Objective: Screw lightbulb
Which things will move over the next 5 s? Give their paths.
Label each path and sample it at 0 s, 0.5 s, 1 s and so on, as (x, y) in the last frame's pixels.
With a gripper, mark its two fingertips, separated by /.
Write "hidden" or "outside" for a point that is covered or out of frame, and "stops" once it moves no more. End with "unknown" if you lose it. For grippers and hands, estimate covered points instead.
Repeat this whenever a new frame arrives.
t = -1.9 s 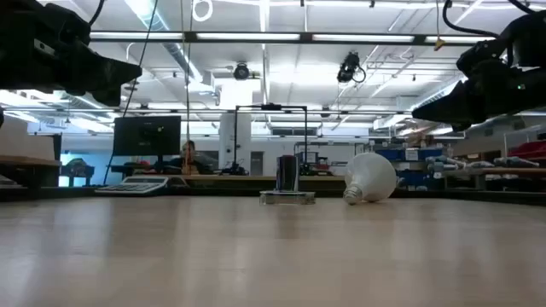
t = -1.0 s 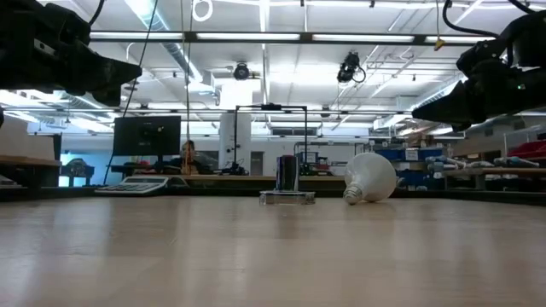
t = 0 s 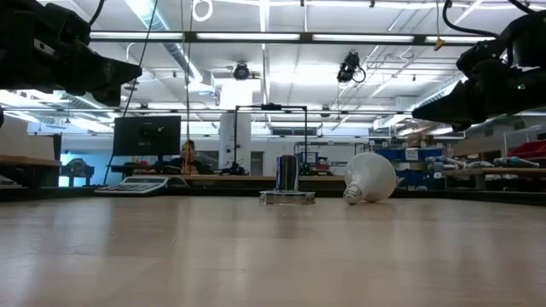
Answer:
robot's left gripper: (137, 68)/(136, 68) (137, 67)/(136, 67) (135, 42)/(135, 42) (136, 9)/(131, 3) (181, 13)/(178, 8) (254, 22)/(252, 11) (343, 73)/(351, 59) (371, 121)/(387, 117) (352, 147)/(368, 143) (358, 156)/(375, 149) (352, 163)/(368, 160)

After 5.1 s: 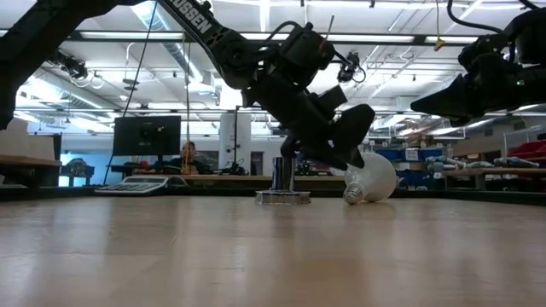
chrome lamp socket with clear base: (283, 182) (295, 182) (296, 182) (285, 181) (291, 181) (296, 181) (300, 181) (304, 181) stops
robot's left gripper: (349, 165)/(365, 162) (369, 147)/(386, 137) (356, 164)/(374, 159) (312, 180)/(327, 182) (316, 181)/(329, 179) (350, 155)/(366, 147) (349, 158)/(370, 150) (349, 173)/(374, 165) (350, 178)/(375, 171) (349, 188)/(374, 183) (346, 195)/(369, 192)

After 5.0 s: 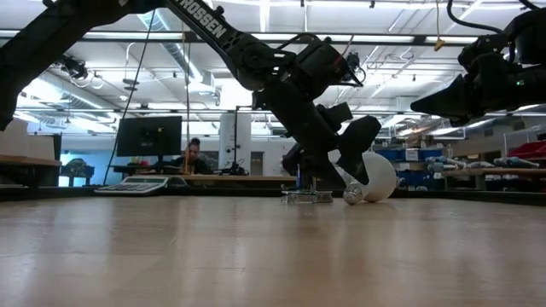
white lightbulb: (370, 178) (367, 178) (374, 178) (379, 145) (382, 112) (376, 67) (358, 17) hidden hidden hidden hidden
robot's left gripper: (346, 195)/(369, 192) (336, 194)/(349, 196) (345, 190)/(352, 191) (353, 160)/(360, 159) (347, 89)/(353, 85) (338, 48)/(343, 44) (323, 5)/outside outside outside outside outside
robot's right gripper: (411, 107)/(410, 108) (411, 107)/(410, 108) (411, 108)/(410, 108) (411, 107)/(410, 108) (409, 102)/(409, 102) (415, 46)/(414, 47) (427, 20)/(425, 22) outside outside outside outside

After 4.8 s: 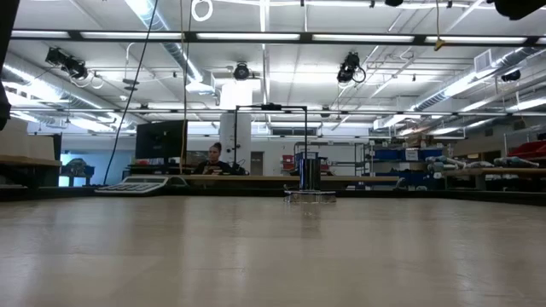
white lightbulb: hidden hidden hidden hidden hidden (343, 7) (332, 44) (320, 97) (310, 125) (301, 126) (297, 121)
robot's left gripper: outside outside outside outside (313, 30)/(315, 24) (315, 50)/(317, 46) (286, 59)/(287, 56) (266, 83)/(266, 81) (260, 85)/(260, 83) (260, 83)/(260, 81) (263, 32)/(263, 32)
robot's right gripper: outside outside outside outside outside outside/(338, 9) (319, 56)/(323, 65) (303, 109)/(310, 115) (295, 136)/(302, 140) (284, 137)/(291, 142) (284, 148)/(290, 151)

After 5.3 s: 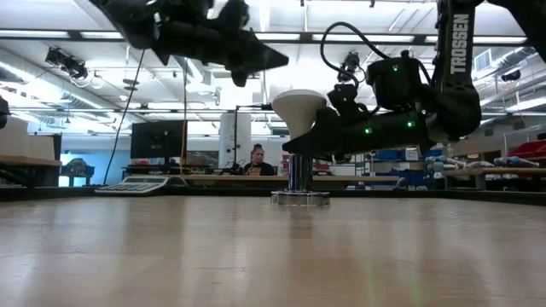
robot's left gripper: (289, 57)/(289, 57) (303, 87)/(303, 87) (302, 89)/(302, 89) (302, 89)/(302, 89) (303, 89)/(303, 89) (303, 89)/(303, 89) (303, 89)/(303, 89) (305, 85)/(305, 85) (304, 80)/(304, 80) (294, 79)/(294, 79) (291, 90)/(291, 90)
robot's right gripper: (284, 150)/(290, 153) (284, 150)/(290, 153) (282, 145)/(291, 152) (297, 149)/(306, 154) (328, 135)/(333, 140) (328, 75)/(328, 75) (308, 92)/(308, 93) (310, 96)/(311, 96) (310, 96)/(310, 97) (308, 95)/(309, 95) (306, 91)/(306, 91)

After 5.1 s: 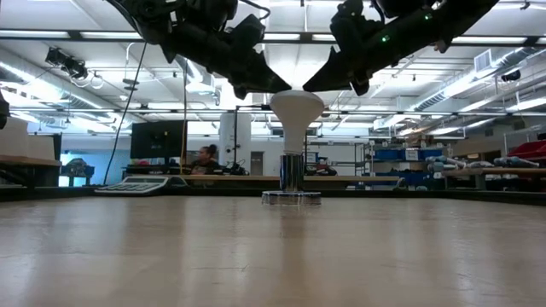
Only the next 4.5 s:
white lightbulb: (296, 122) (294, 122) (293, 122) (293, 122) (293, 122) (292, 122) (292, 122) (302, 134) (346, 163) (389, 180)
chrome lamp socket with clear base: (292, 182) (292, 182) (292, 182) (292, 182) (292, 182) (292, 182) (292, 182) (332, 182) (396, 182) (401, 183)
robot's left gripper: (290, 91)/(290, 91) (289, 94)/(289, 94) (287, 99)/(287, 99) (286, 99)/(286, 99) (286, 100)/(286, 100) (285, 101)/(285, 101) (284, 102)/(284, 102) (275, 115)/(276, 115) (271, 122)/(271, 122) (271, 122)/(271, 122)
robot's right gripper: (305, 90)/(305, 90) (297, 75)/(298, 76) (289, 92)/(289, 93) (289, 92)/(289, 93) (295, 75)/(296, 76) (318, 102)/(319, 102) (316, 103)/(317, 103) (313, 93)/(314, 94) (311, 88)/(311, 88) (327, 110)/(328, 112)

